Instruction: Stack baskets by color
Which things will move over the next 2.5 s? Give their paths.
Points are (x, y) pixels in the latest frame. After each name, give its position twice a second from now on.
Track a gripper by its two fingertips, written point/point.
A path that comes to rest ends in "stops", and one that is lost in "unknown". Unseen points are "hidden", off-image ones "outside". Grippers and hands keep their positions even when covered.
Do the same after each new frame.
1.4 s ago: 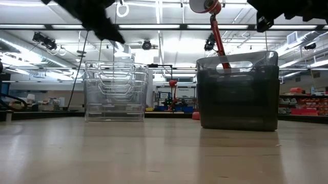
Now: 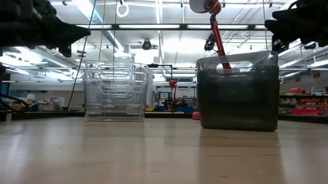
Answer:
robot's left gripper: (88, 31)/(88, 31) (84, 26)/(84, 26) (85, 23)/(83, 20) stops
robot's right gripper: (271, 17)/(263, 24) (263, 20)/(257, 27) stops

